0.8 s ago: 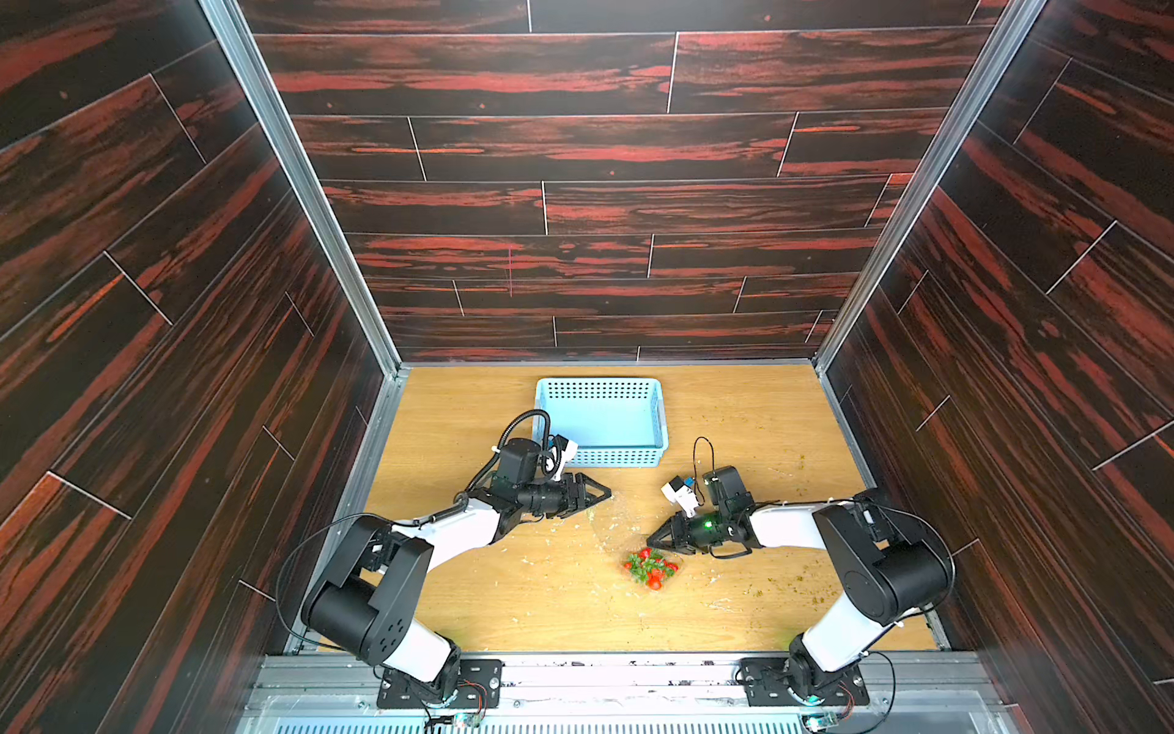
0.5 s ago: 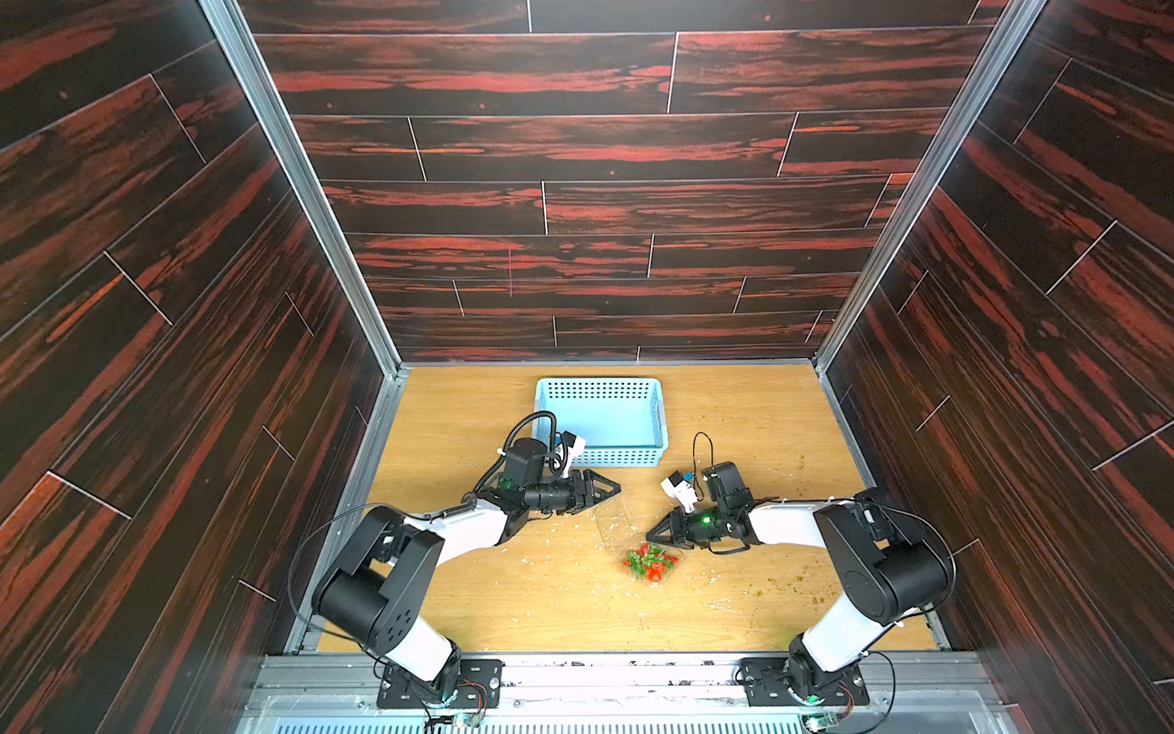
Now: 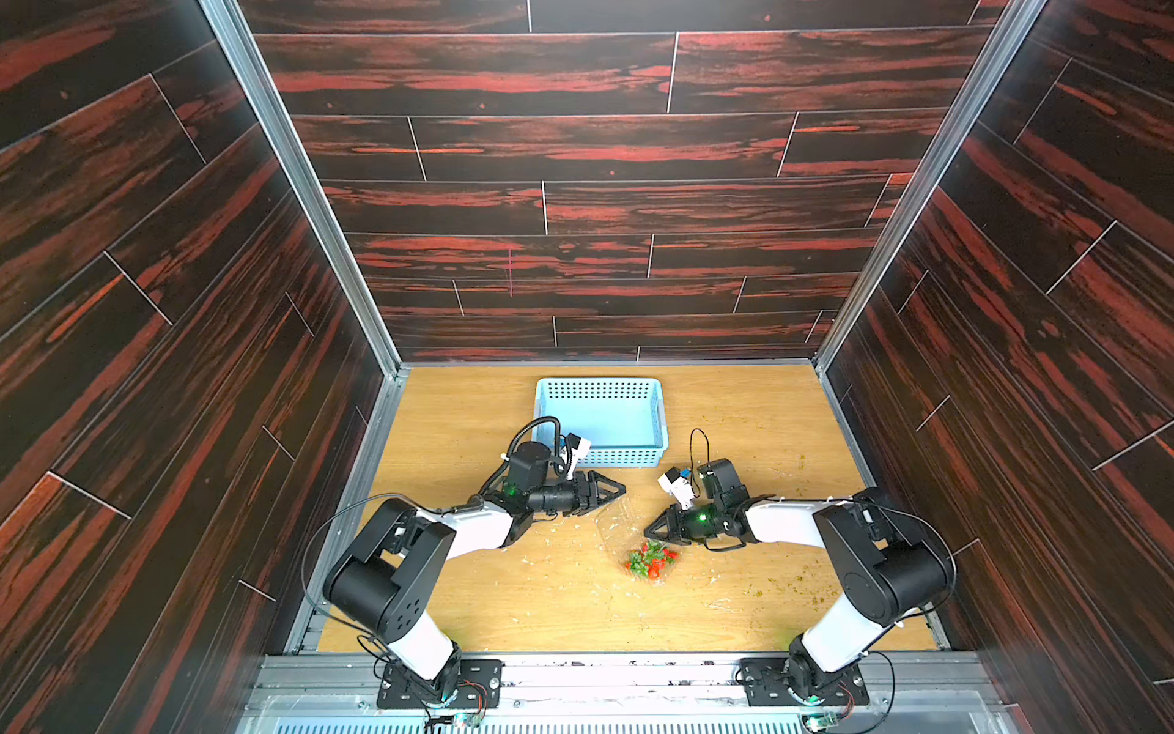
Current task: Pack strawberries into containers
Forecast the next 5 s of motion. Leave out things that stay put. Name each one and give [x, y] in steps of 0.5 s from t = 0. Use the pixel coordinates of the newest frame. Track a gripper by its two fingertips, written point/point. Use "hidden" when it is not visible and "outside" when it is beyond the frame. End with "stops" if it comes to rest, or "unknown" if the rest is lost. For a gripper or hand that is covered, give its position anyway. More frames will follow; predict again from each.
clear plastic clamshell of strawberries: [637, 545] [640, 545] [649, 550] [655, 554] [656, 558] [659, 562] [659, 565] [657, 564] stops
robot's left gripper: [615, 496]/[625, 491] [630, 498]/[640, 493] [642, 507]/[651, 502] [648, 513]/[659, 509] [652, 520]/[665, 519] [654, 540]/[669, 542] [651, 551]/[667, 555] stops
robot's right gripper: [645, 534]/[647, 534] [645, 530]/[647, 531] [647, 523]/[653, 524] [662, 506]/[672, 508] [689, 503]/[699, 508] [689, 529]/[697, 535] [694, 539]/[704, 546] [685, 547]/[695, 554] [678, 541]/[686, 547] stops

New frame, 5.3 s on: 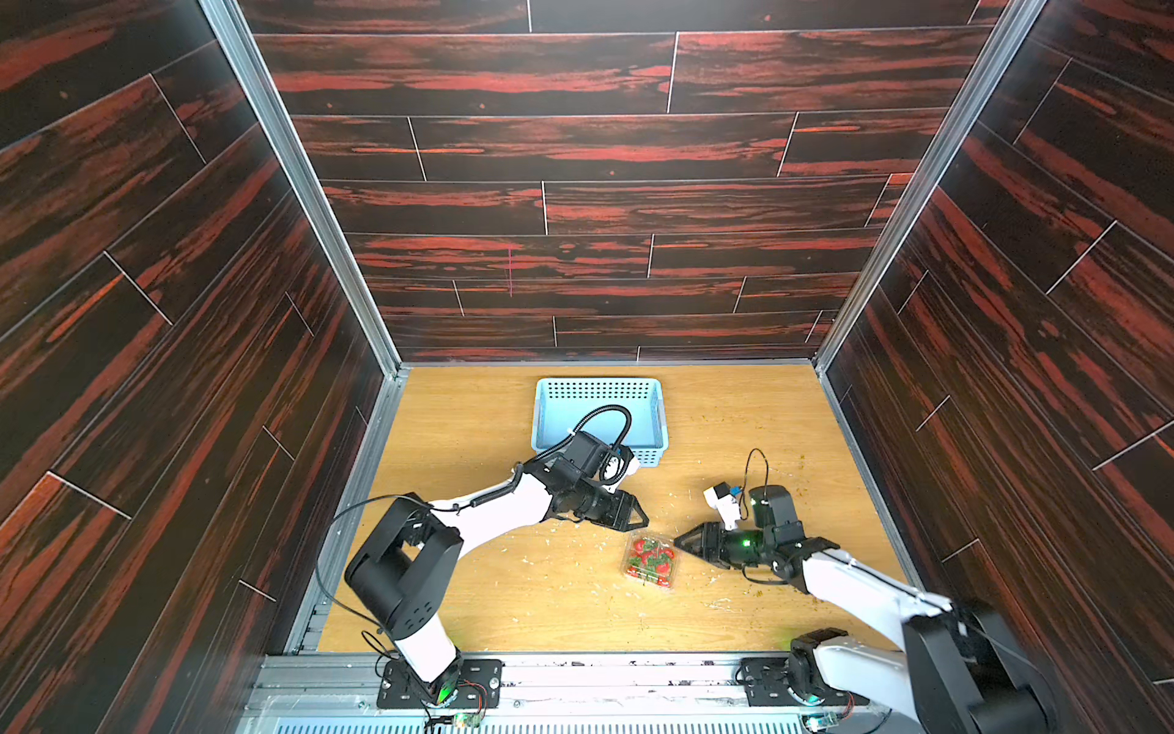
robot's left gripper: [631, 520]/[648, 524] [636, 537]/[653, 542] [638, 547]/[653, 552] [639, 546]/[655, 552] [637, 548]/[653, 554] [588, 476]/[608, 480] [426, 461]/[454, 450] [410, 475]/[439, 464] [420, 472]/[463, 459] stops
robot's right gripper: [674, 544]/[684, 548] [664, 579]/[676, 583] [655, 581]/[667, 585] [644, 579]/[658, 581] [641, 577]/[657, 577] [659, 531]/[687, 531] [763, 467]/[805, 480] [784, 463]/[826, 477] [769, 452]/[812, 460] stops

